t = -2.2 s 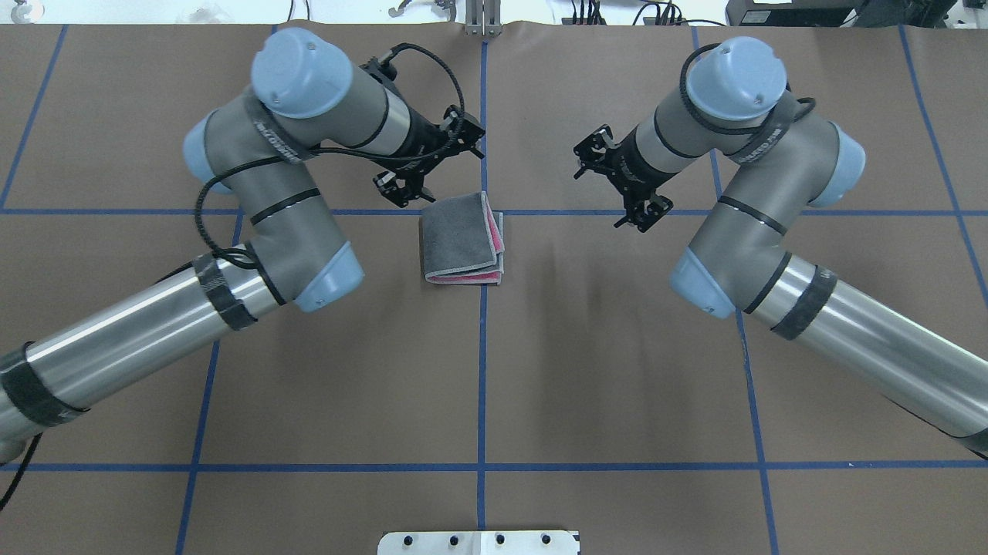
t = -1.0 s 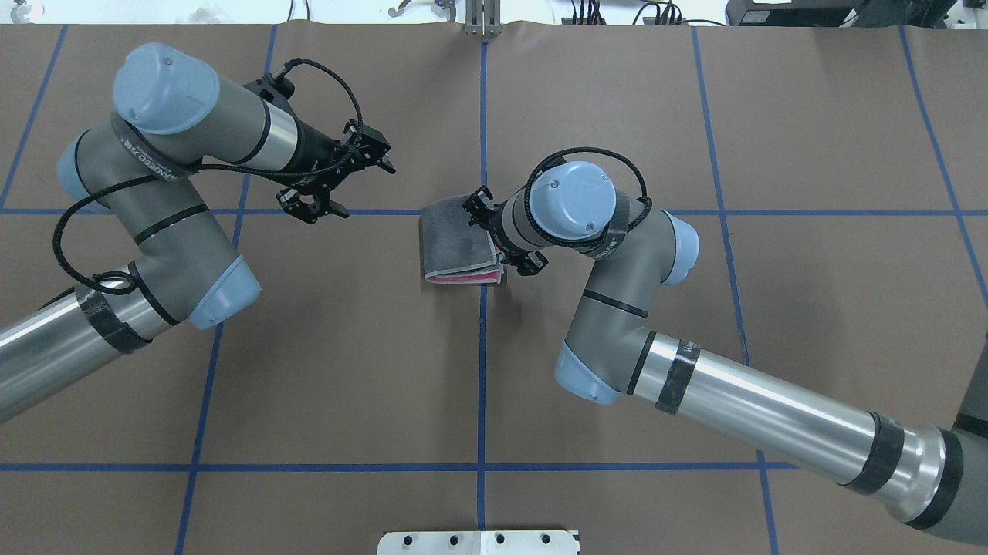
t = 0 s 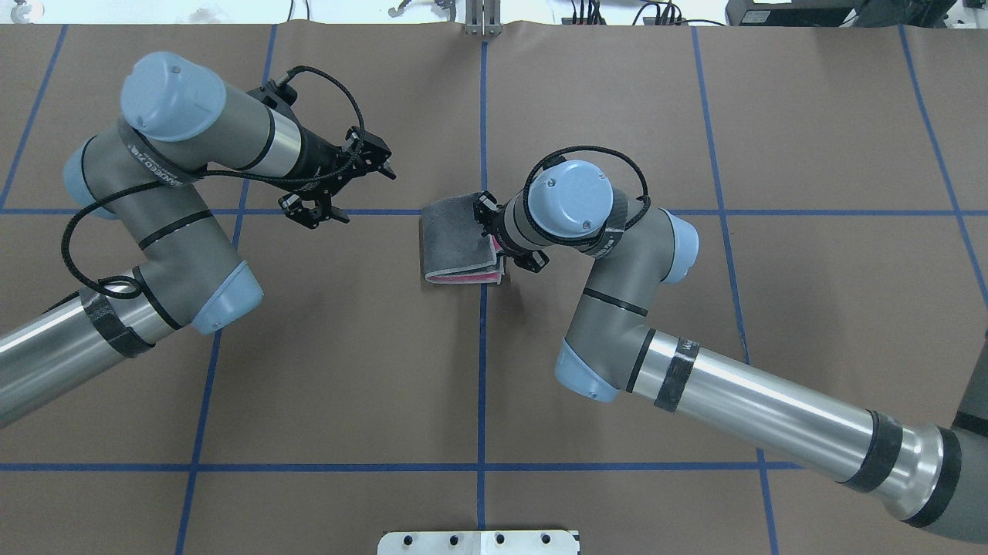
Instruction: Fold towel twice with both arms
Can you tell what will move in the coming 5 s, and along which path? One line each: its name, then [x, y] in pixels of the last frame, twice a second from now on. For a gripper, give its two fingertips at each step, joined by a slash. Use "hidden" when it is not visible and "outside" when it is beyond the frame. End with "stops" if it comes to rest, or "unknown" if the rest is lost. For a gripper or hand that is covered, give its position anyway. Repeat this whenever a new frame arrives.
robot's right gripper: [486, 233]/[502, 251] [488, 234]/[502, 249] [494, 242]/[497, 245] [493, 242]/[493, 243] [494, 242]/[494, 242] [499, 246]/[500, 246] [494, 259]/[494, 259] [495, 261]/[497, 263] [487, 252]/[507, 273] [470, 248]/[503, 293] [465, 264]/[485, 302]

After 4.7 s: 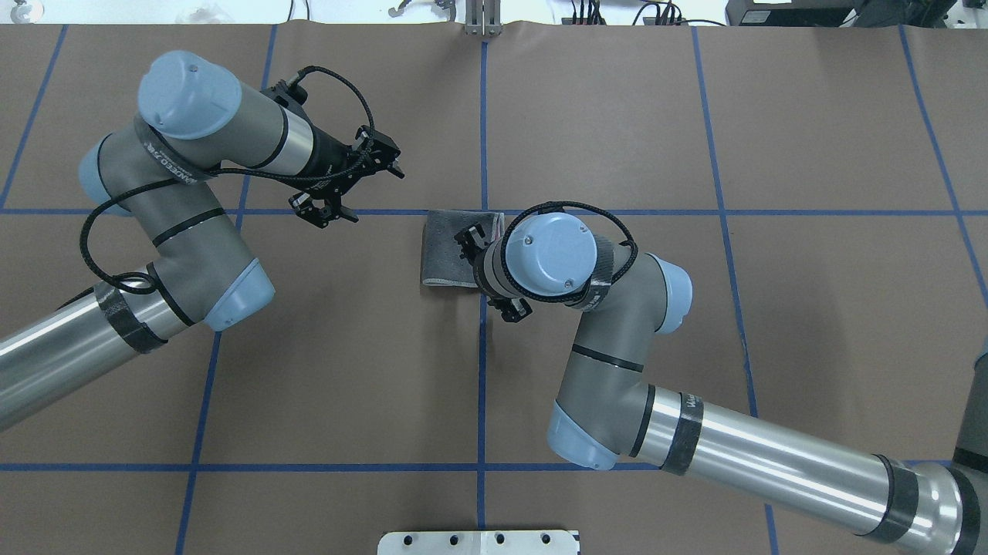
robot's right gripper: [466, 254]/[494, 300] [466, 267]/[484, 301] [473, 261]/[488, 292] [474, 260]/[490, 292] [469, 260]/[485, 291] [470, 264]/[481, 287] [471, 265]/[482, 288] [473, 266]/[484, 288] [475, 270]/[483, 285] [480, 273]/[485, 284] [481, 276]/[483, 280]

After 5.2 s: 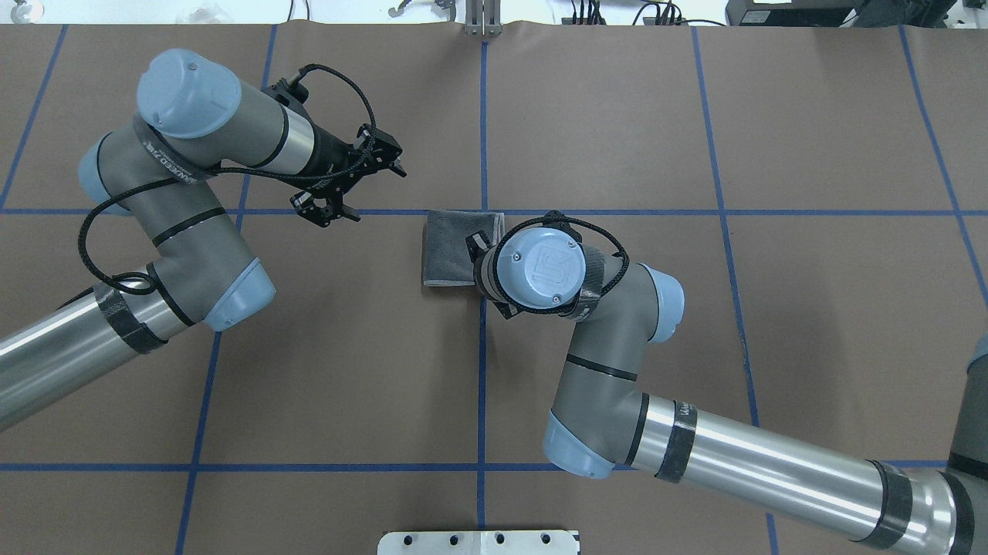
gray and pink towel: [463, 248] [465, 248] [467, 248] [471, 249] [475, 250] [479, 250] stops
robot's left gripper: [359, 215]/[401, 175] [362, 213]/[404, 173] [363, 213]/[405, 172] [365, 212]/[406, 171] [365, 212]/[407, 171] [365, 212]/[407, 171] [365, 212]/[407, 171] [364, 210]/[406, 170] [329, 184]/[373, 145] [187, 178]/[242, 164] [7, 179]/[70, 190]
robot's right gripper: [482, 275]/[483, 276] [487, 267]/[488, 268] [491, 264]/[491, 265] [498, 265]/[499, 266] [505, 261]/[505, 262] [512, 255]/[513, 256] [520, 242]/[526, 252] [521, 217]/[549, 257] [561, 194]/[600, 234] [650, 157]/[698, 189] [806, 157]/[861, 173]

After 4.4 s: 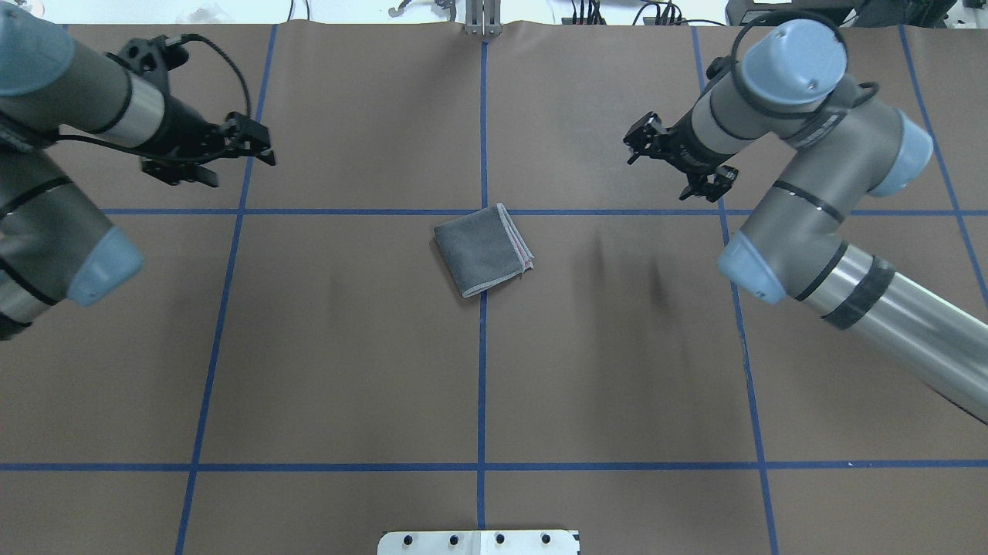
robot's left gripper: [218, 180]/[271, 160] [29, 176]/[91, 186] outside outside outside outside outside outside stops
robot's right gripper: [632, 163]/[679, 196] [777, 154]/[832, 172] [927, 171]/[984, 177] outside outside outside outside outside stops

